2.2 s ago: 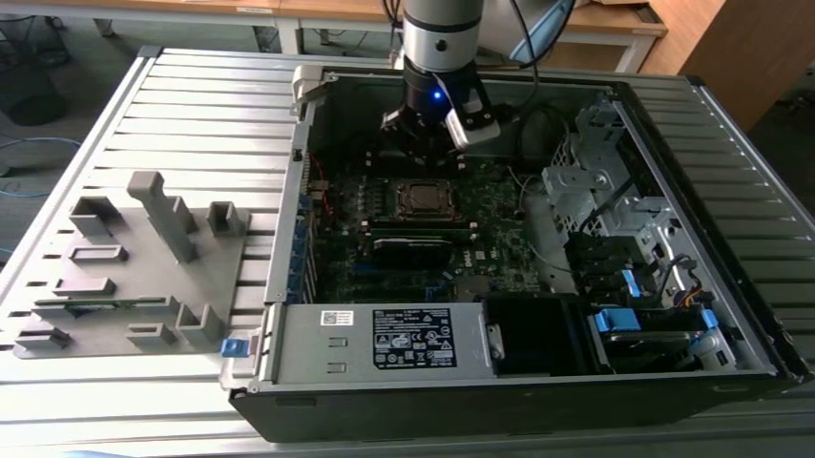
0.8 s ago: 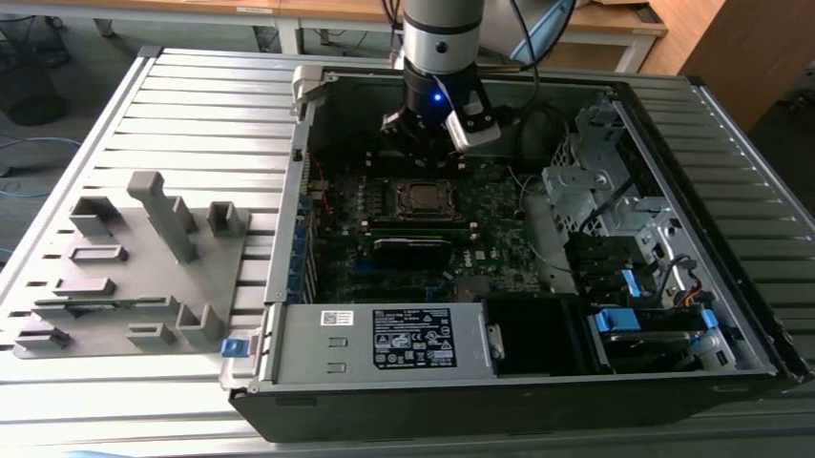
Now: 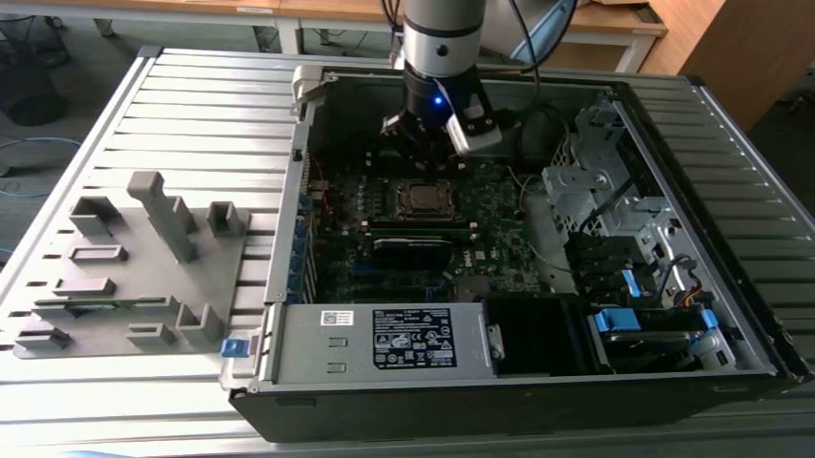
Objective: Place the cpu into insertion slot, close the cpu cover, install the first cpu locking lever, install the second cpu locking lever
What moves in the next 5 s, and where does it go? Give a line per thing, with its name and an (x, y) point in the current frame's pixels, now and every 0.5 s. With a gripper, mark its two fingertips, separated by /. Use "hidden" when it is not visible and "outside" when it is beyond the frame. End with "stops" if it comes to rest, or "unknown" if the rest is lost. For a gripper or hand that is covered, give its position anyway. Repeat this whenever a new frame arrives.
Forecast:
gripper: (433, 176)/(433, 176) (433, 178)/(433, 178) (434, 181)/(433, 181) (434, 184)/(434, 184) (435, 187)/(434, 187) (435, 190)/(435, 190) (436, 192)/(435, 192) (436, 194)/(435, 194) (434, 195)/(434, 195) (429, 197)/(429, 197) (426, 198)/(425, 198)

